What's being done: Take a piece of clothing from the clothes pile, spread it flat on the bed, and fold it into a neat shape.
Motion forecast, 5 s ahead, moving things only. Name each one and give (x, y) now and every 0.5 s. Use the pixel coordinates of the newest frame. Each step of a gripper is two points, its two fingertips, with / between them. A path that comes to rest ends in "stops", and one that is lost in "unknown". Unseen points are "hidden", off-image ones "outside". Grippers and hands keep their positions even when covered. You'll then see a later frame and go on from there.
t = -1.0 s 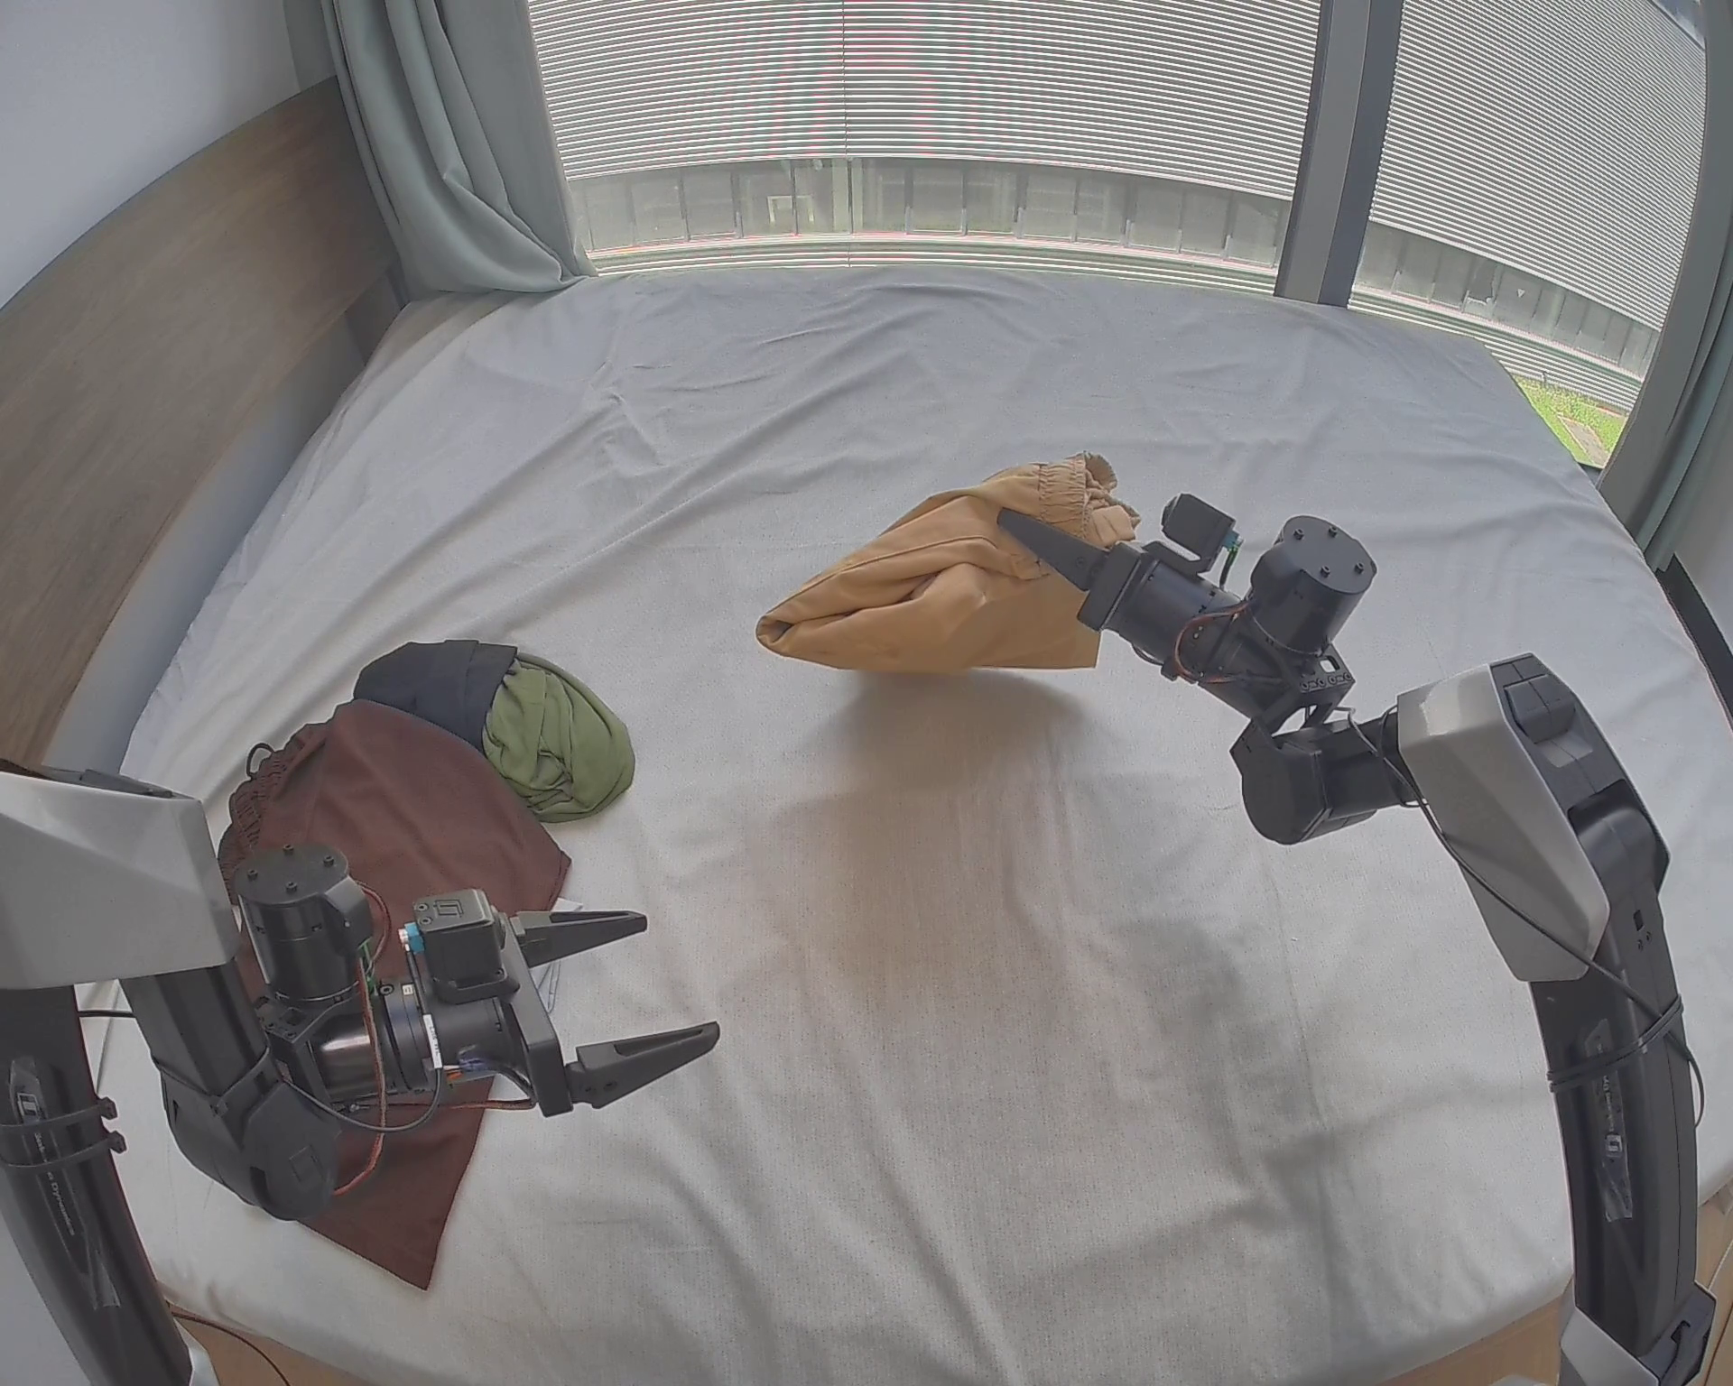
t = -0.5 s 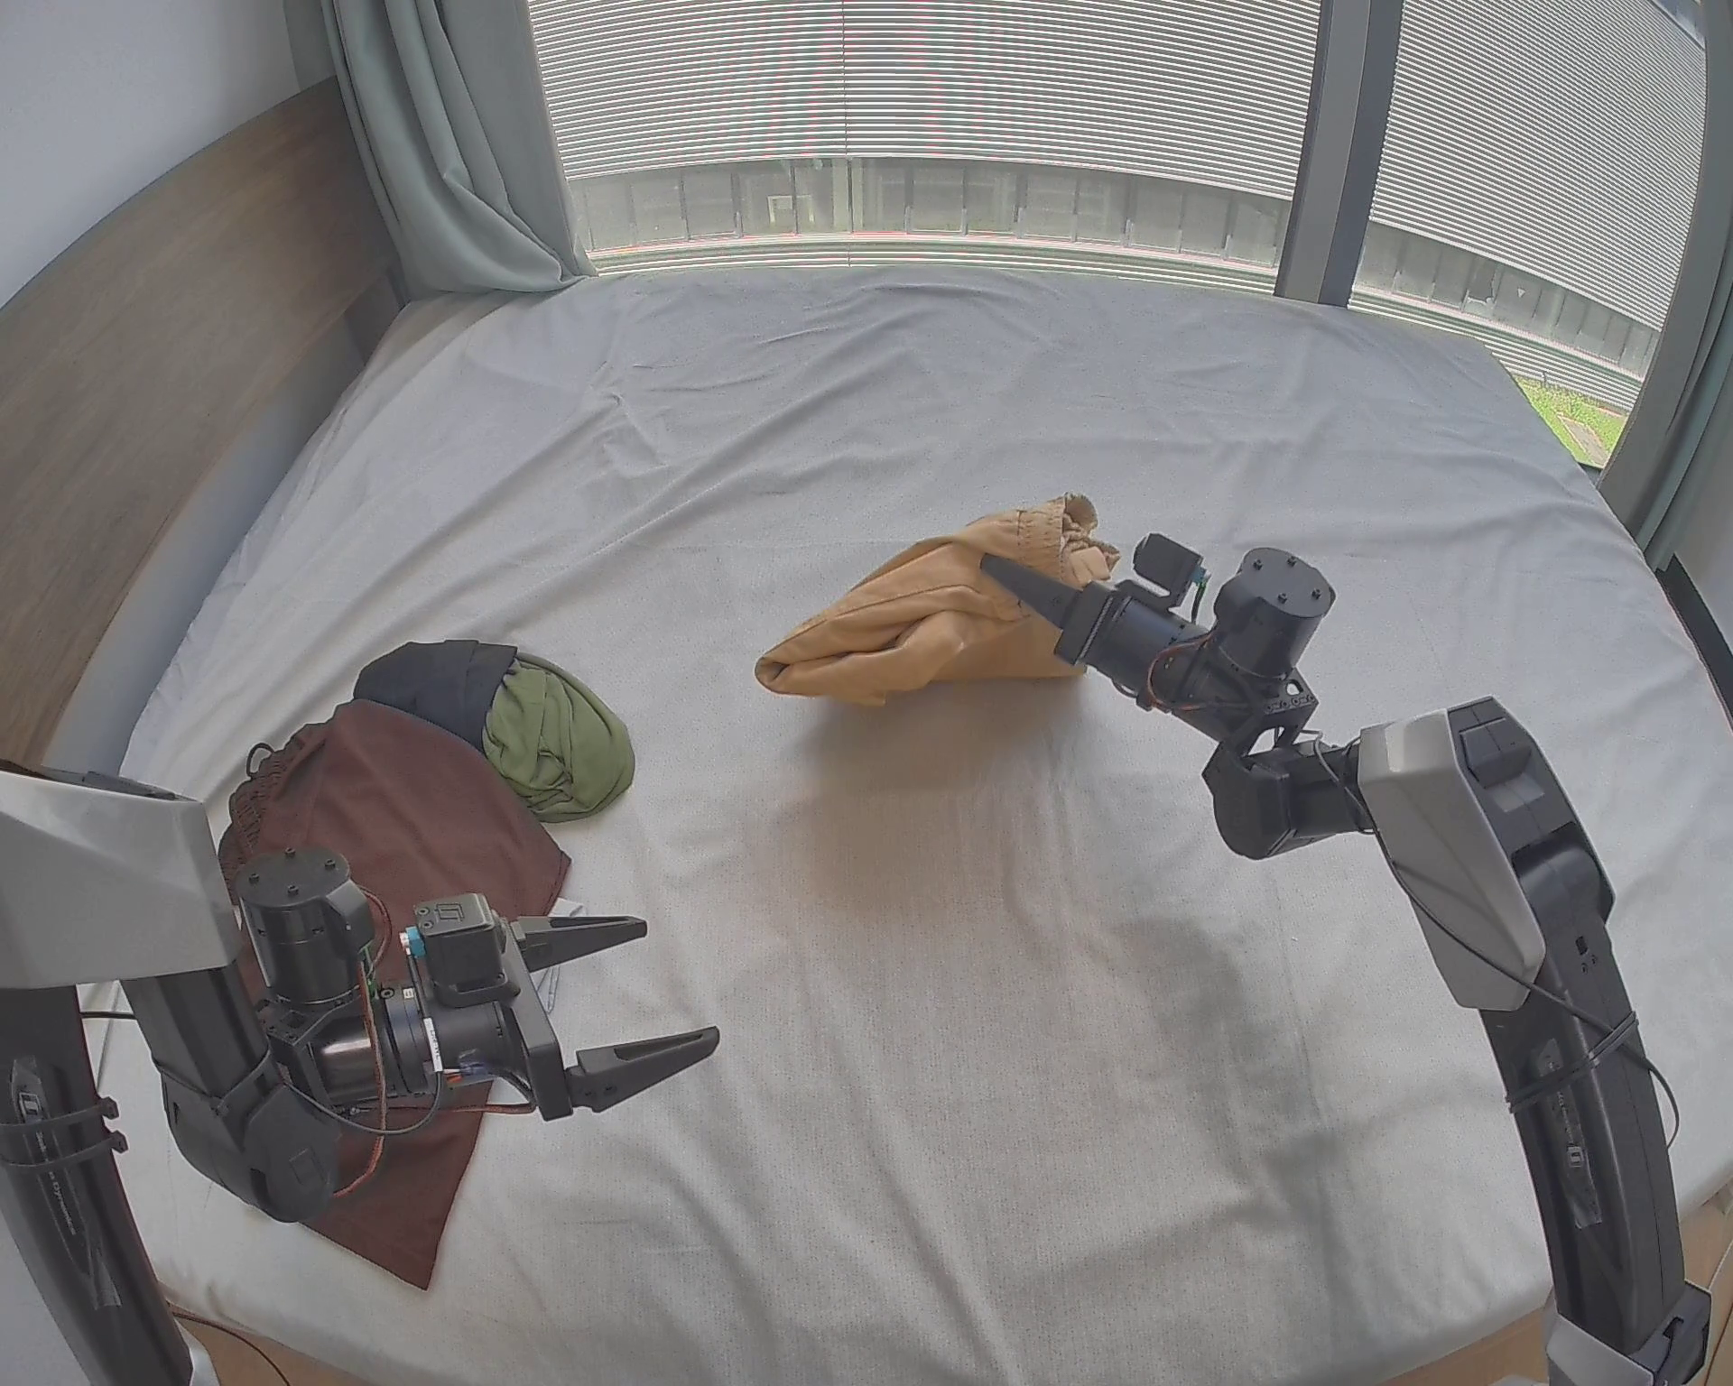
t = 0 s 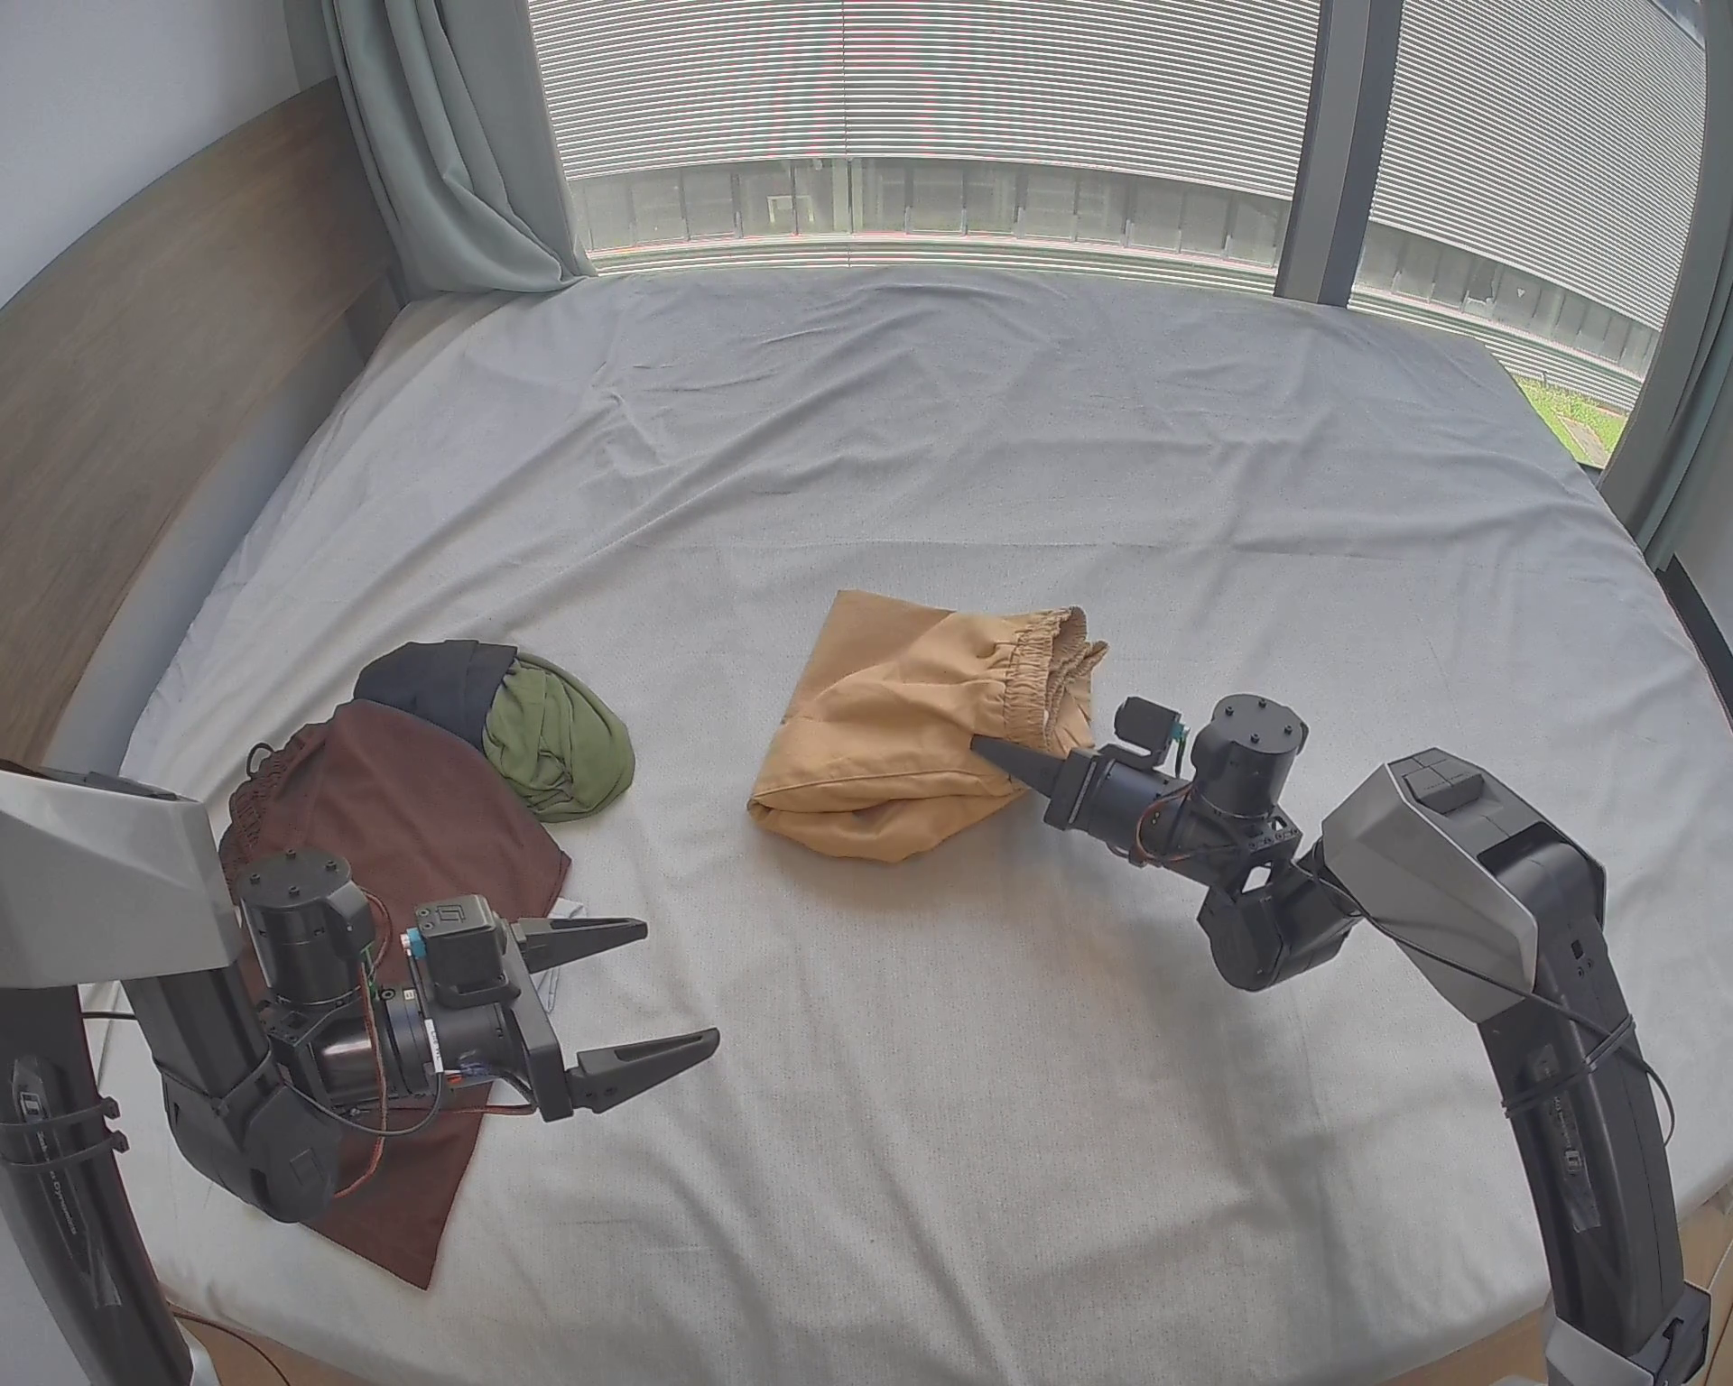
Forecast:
tan shorts: (915, 723) (920, 736) (925, 741) (929, 744) stops
robot's left gripper: (645, 933)/(713, 1039) (648, 935)/(716, 1041) (649, 938)/(717, 1043) (649, 937)/(717, 1042) (649, 935)/(717, 1040) (650, 935)/(717, 1040) (651, 938)/(719, 1043) (652, 942)/(719, 1046) (651, 925)/(719, 1034) (667, 897)/(736, 1028) (611, 914)/(681, 1093)
robot's right gripper: (978, 739)/(985, 740) (987, 794)/(994, 794) (988, 798)/(1003, 798) (983, 872)/(1037, 864) (942, 938)/(994, 909) (948, 729)/(990, 723) (1014, 723)/(1054, 726) (1011, 769)/(1052, 770) (1023, 734)/(1066, 731) (1095, 883)/(1150, 825) (1237, 970)/(1300, 858)

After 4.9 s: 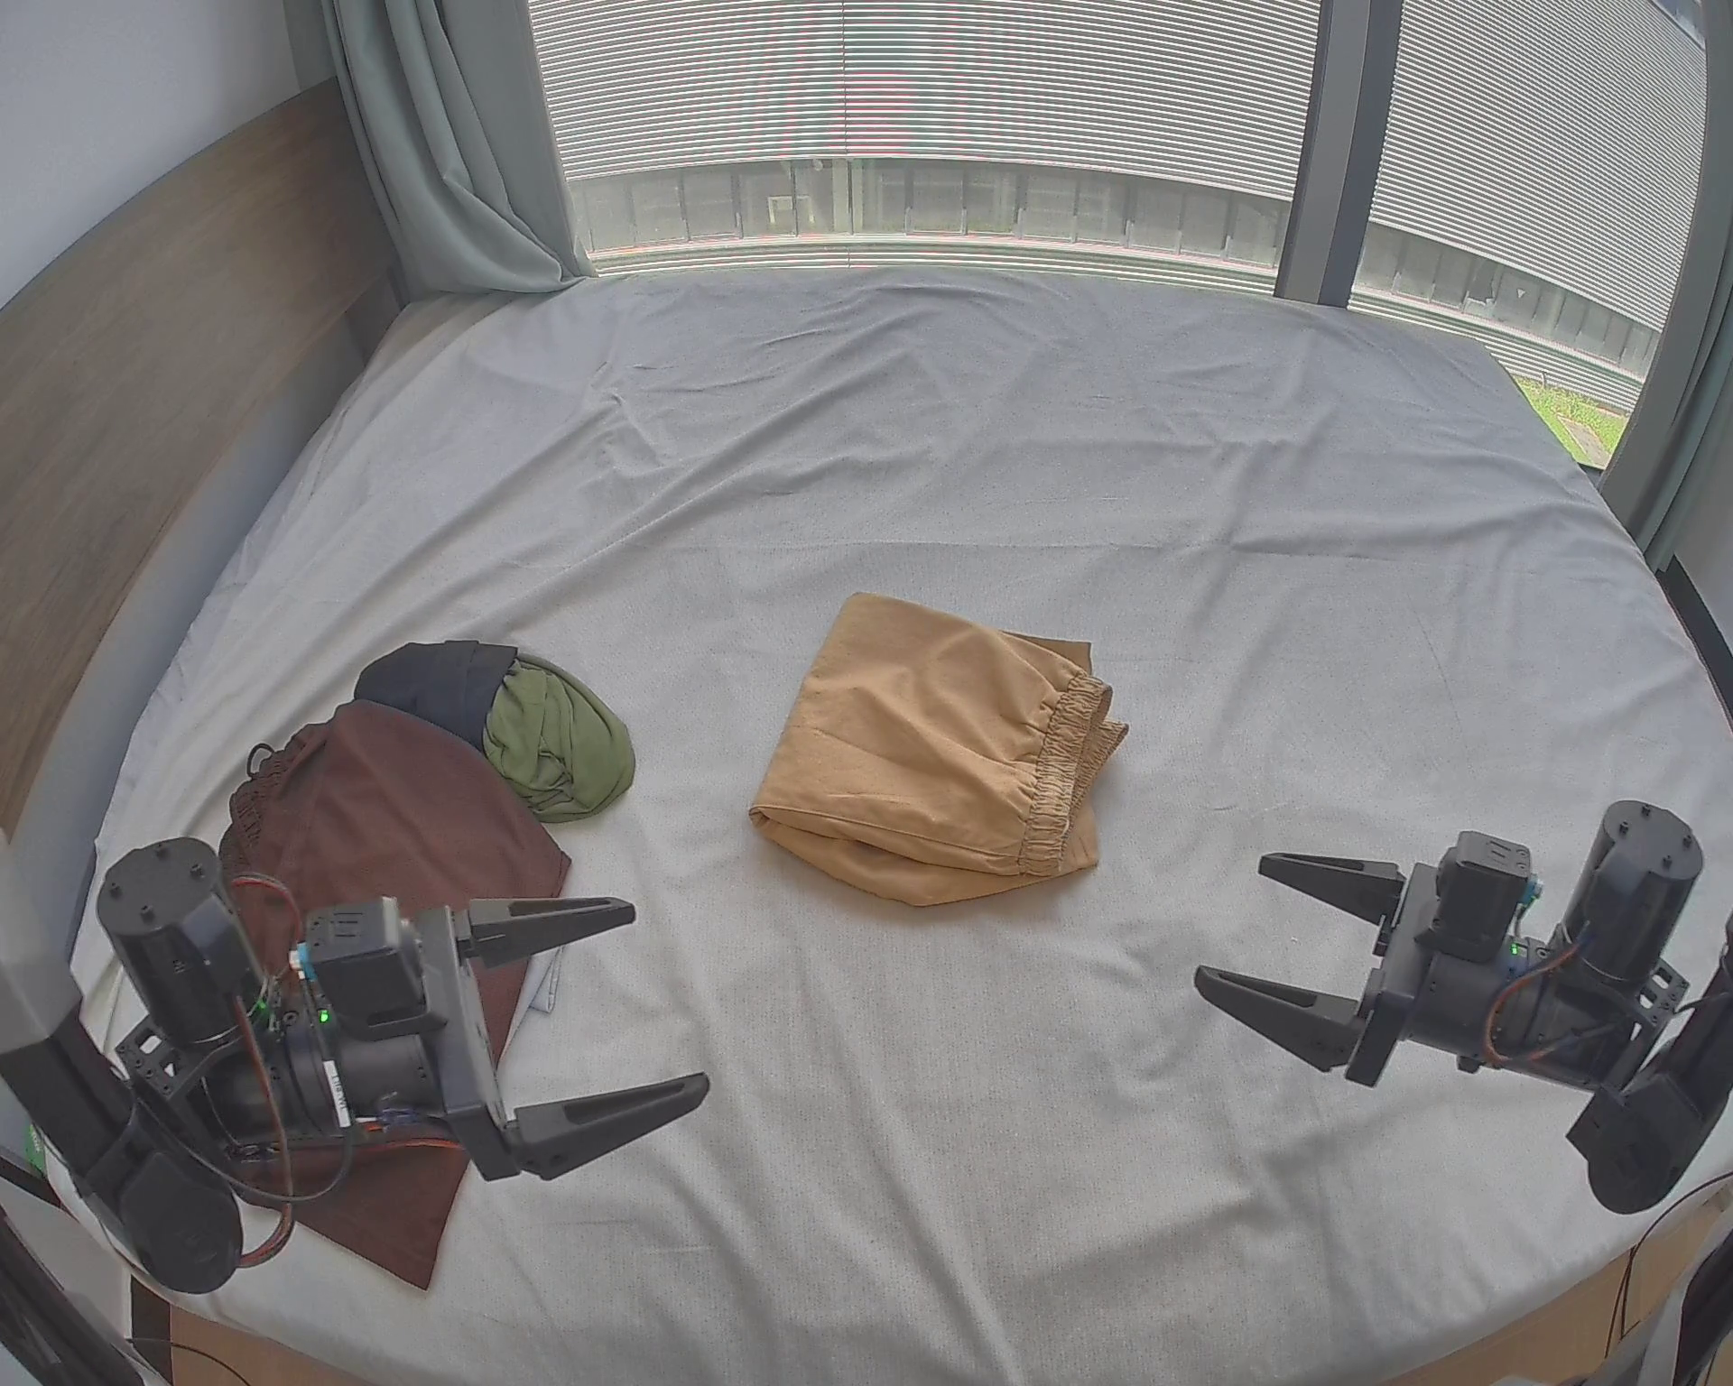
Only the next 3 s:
robot's left gripper: (631, 918)/(700, 1084) (538, 934)/(609, 1163) (521, 973)/(577, 1287) (474, 1141)/outside (338, 1239)/outside (168, 1184)/(288, 1383) (63, 1137)/(187, 1219)
robot's right gripper: (1199, 970)/(1263, 861) (1406, 913)/(1468, 802) (1517, 948)/(1575, 827) (1578, 1082)/(1632, 934) (1588, 1272)/(1660, 1105) (1629, 1165)/(1721, 1090) (1625, 1168)/(1719, 1097)

